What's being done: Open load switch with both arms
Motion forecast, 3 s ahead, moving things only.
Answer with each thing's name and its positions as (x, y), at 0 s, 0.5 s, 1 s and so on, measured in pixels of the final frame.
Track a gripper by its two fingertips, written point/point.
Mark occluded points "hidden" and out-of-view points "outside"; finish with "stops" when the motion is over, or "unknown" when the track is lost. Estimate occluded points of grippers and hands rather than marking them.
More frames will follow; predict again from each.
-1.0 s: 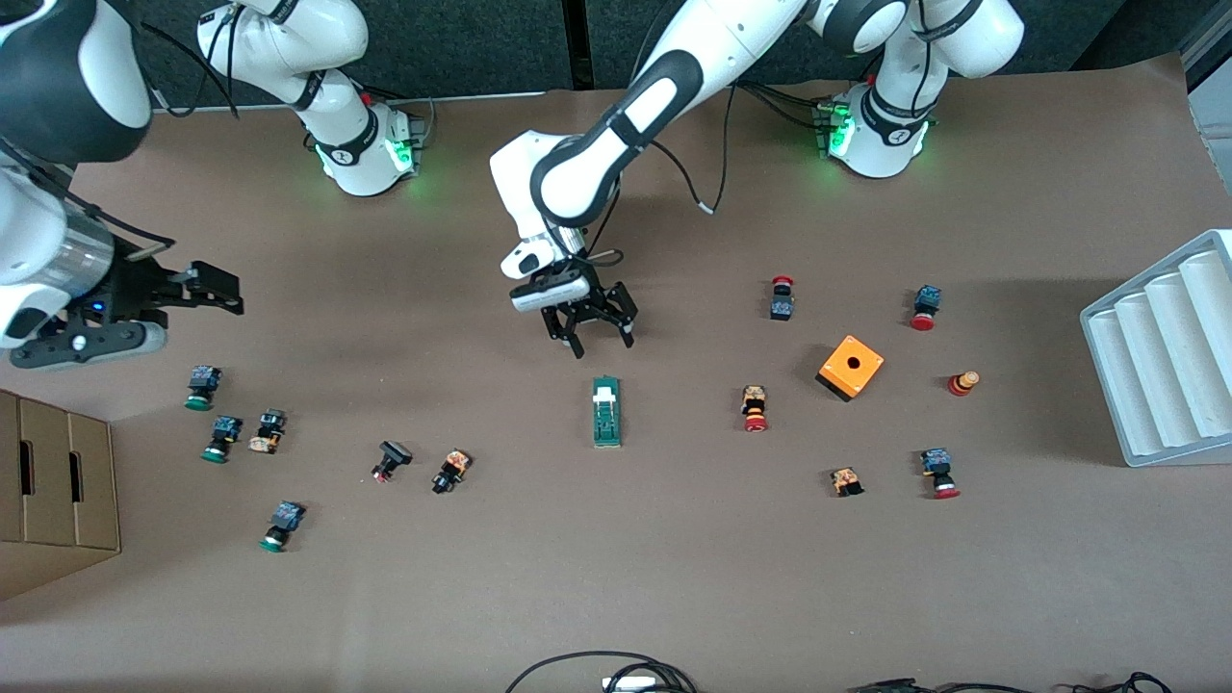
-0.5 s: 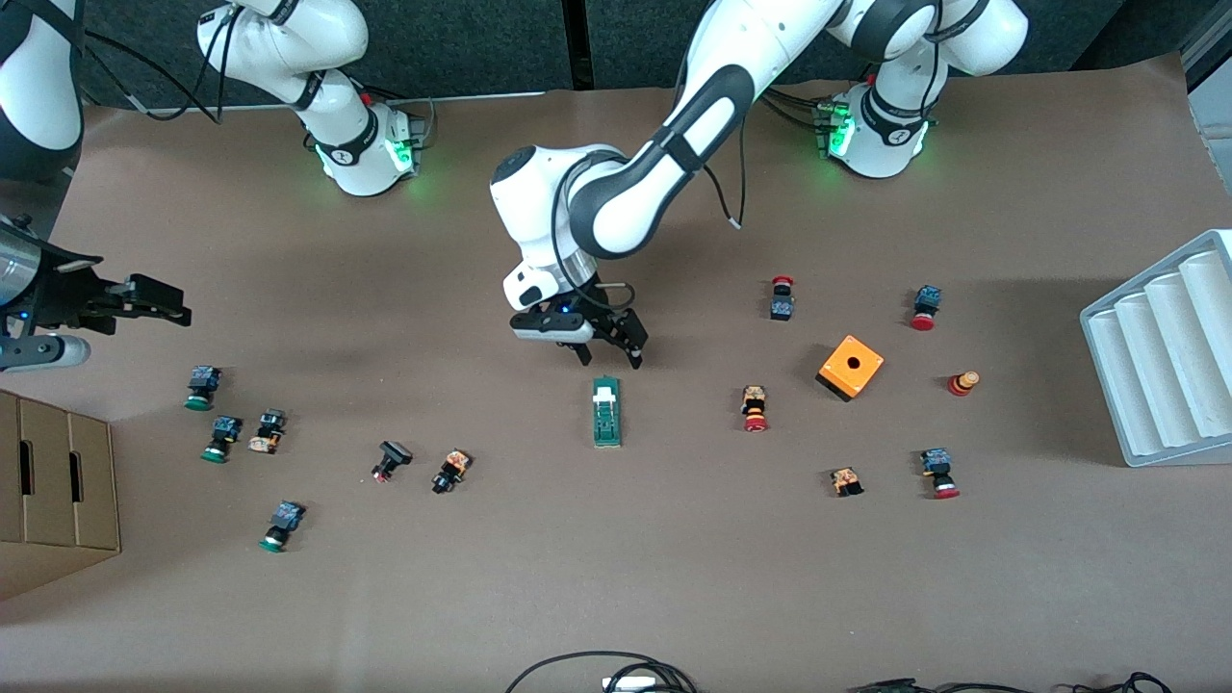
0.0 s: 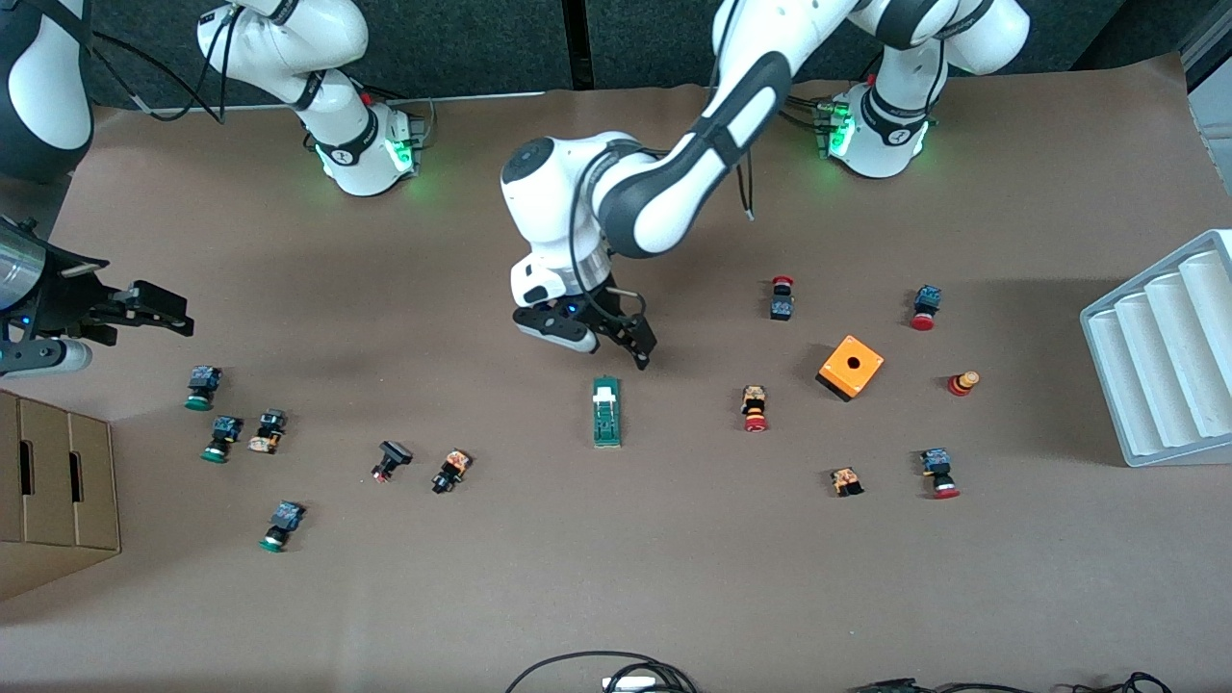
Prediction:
robot's left gripper: (597, 351)/(642, 366) (630, 352)/(679, 373) (679, 341)/(738, 365) (807, 330)/(882, 349) (940, 318)/(1018, 334) (1027, 295)/(1107, 301) (1031, 291)/(1110, 295)
robot's right gripper: (118, 338)/(188, 330) (135, 344)/(205, 338) (144, 342)/(212, 341) (136, 345)/(202, 346) (126, 341)/(190, 346) (147, 345)/(212, 350) (145, 350)/(211, 347)

